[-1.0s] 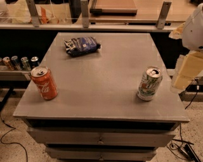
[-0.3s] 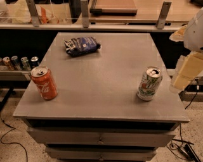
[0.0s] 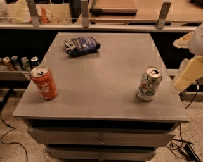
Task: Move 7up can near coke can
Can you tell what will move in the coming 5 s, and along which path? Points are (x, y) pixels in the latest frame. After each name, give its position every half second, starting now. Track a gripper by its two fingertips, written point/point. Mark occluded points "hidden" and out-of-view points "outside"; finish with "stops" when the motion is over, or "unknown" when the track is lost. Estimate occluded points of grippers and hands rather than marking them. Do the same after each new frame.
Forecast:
7up can: (150, 84) (150, 84) (150, 84) (150, 84) (150, 84) (150, 84) (148, 83) (146, 82) (145, 82) (148, 75) (150, 69)
robot gripper: (173, 91)/(174, 44) (170, 91)/(174, 50) (167, 92)/(171, 53) (162, 95)/(167, 56) (159, 96)/(164, 60) (154, 93)/(158, 67) (151, 88)/(152, 71) (149, 87)/(150, 71) (148, 86)/(149, 70) (151, 80)/(152, 64) (152, 74)/(154, 58)

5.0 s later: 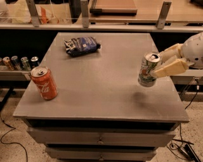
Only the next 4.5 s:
7up can: (150, 69) (136, 69) (116, 69) (96, 72) (86, 76) (78, 81) (72, 85) (70, 85) (69, 86) (67, 84)
robot gripper: (152, 74)/(154, 58) (139, 74)/(140, 58) (120, 73)/(120, 57) (101, 76)/(99, 59) (90, 80)/(88, 63) (82, 84)/(79, 67) (75, 88)/(72, 70) (73, 88)/(71, 71) (72, 89)/(69, 72) (71, 88)/(69, 71)

